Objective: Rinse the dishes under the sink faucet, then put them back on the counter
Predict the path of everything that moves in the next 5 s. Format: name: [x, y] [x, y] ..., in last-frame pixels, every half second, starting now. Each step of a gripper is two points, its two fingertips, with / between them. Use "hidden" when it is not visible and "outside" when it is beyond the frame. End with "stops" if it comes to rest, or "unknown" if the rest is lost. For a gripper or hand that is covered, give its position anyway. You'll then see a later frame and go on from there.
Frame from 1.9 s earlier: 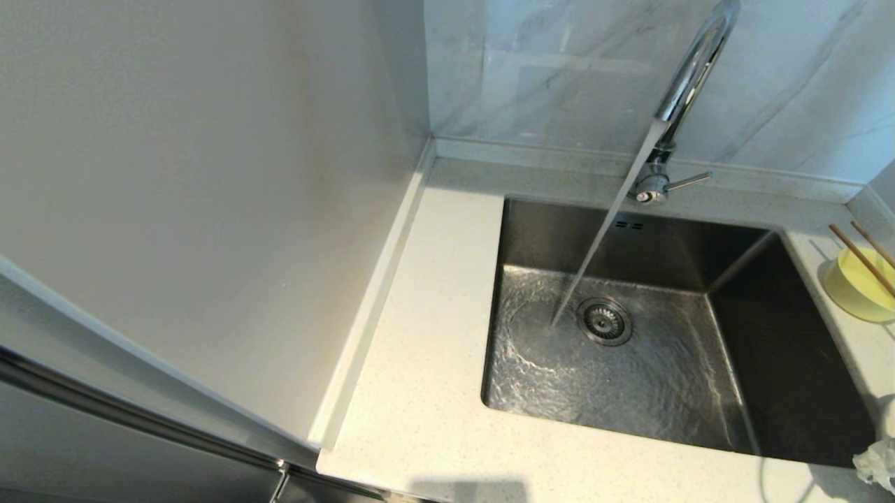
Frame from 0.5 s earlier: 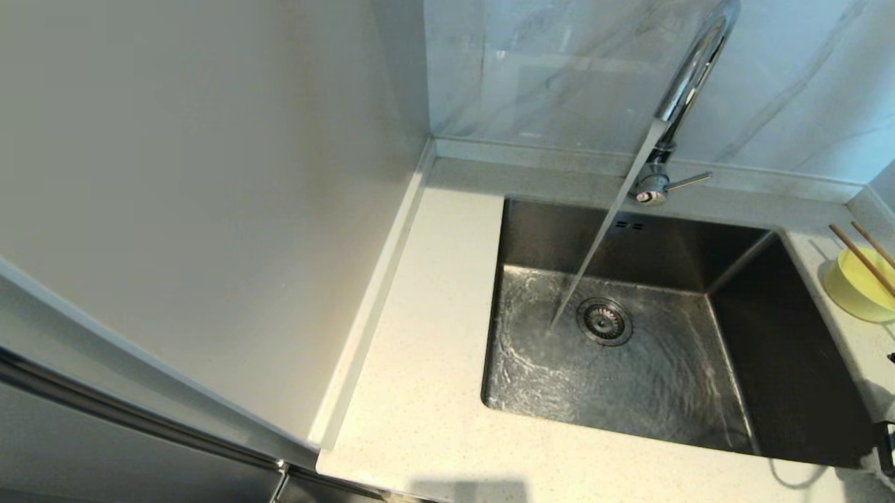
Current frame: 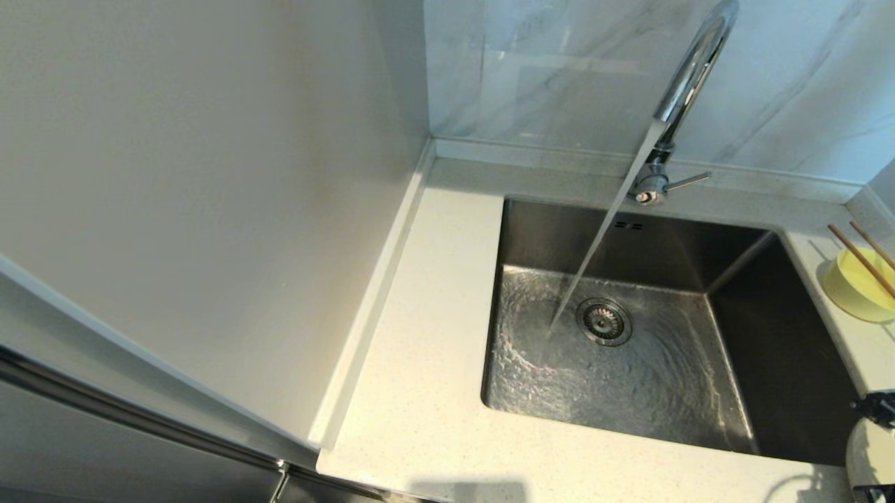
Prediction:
white plate: [878, 464] [851, 437] [814, 363] [774, 324] [712, 286] [669, 268] [653, 268] [653, 270] [685, 265] [718, 260] [739, 249]
robot's right gripper: outside [805, 489]/[809, 487] [766, 384]/[768, 383] [734, 346]/[735, 345] [666, 287]/[667, 286] [620, 265]/[622, 265] [599, 260]/[600, 260] [604, 263]/[605, 262] [682, 236]/[683, 237] [741, 165]/[741, 166] [724, 205]/[725, 206]

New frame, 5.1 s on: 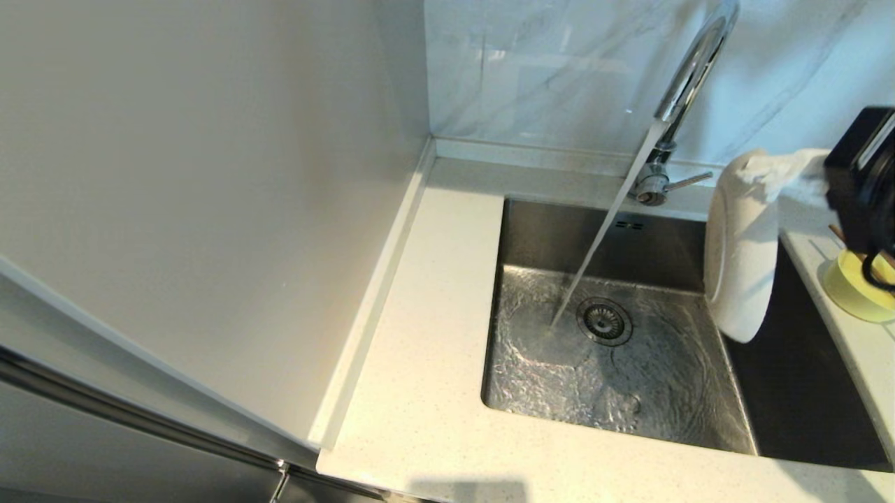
white plate: [741, 247] [779, 292] [847, 315] [867, 380] [875, 411] [881, 419] stops
robot's right gripper: [742, 177]/[743, 179] [766, 221]/[767, 222] [821, 279]/[824, 279] [834, 408]/[836, 407] [835, 430]/[837, 430] [863, 425]/[866, 425] [868, 417]/[871, 417] [870, 412]/[872, 413] [846, 403]/outside [825, 321]/outside [821, 262]/outside

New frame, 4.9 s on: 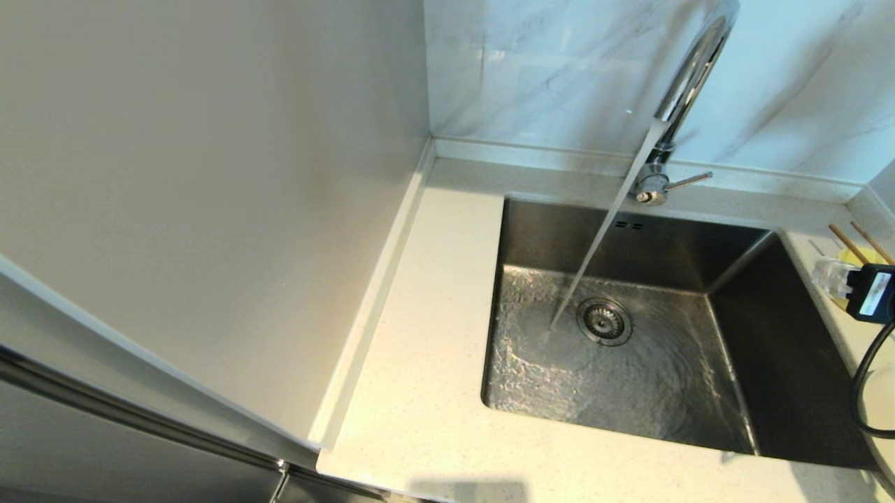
robot's right gripper: [821, 268]/outside [821, 237]/[886, 241] [813, 205]/[815, 206] [749, 210]/[751, 210] [718, 207]/[720, 207] [705, 196]/[707, 196] [701, 177]/[702, 177] [700, 168]/[701, 168] [731, 157]/[733, 158] outside outside

